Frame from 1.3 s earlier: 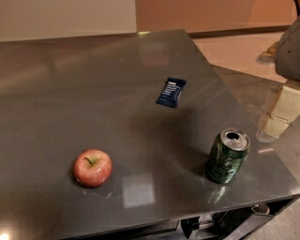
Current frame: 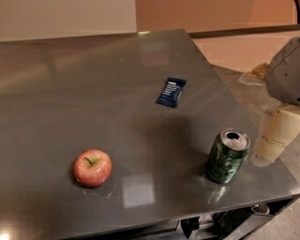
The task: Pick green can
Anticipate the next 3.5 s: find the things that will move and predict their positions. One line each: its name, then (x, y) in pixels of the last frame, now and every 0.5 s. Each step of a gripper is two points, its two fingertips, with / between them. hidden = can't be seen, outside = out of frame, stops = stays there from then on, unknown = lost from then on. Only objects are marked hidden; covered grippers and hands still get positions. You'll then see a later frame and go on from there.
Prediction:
green can: (227, 156) (227, 156) (227, 156) (227, 156) (227, 156) (226, 154) (224, 144) (220, 129)
robot gripper: (240, 80)/(257, 165) (233, 92)/(254, 178) (229, 99)/(252, 186) (226, 104)/(248, 189) (222, 117)/(236, 178) (218, 128)/(225, 164) (216, 117)/(222, 153) (212, 100)/(219, 137)

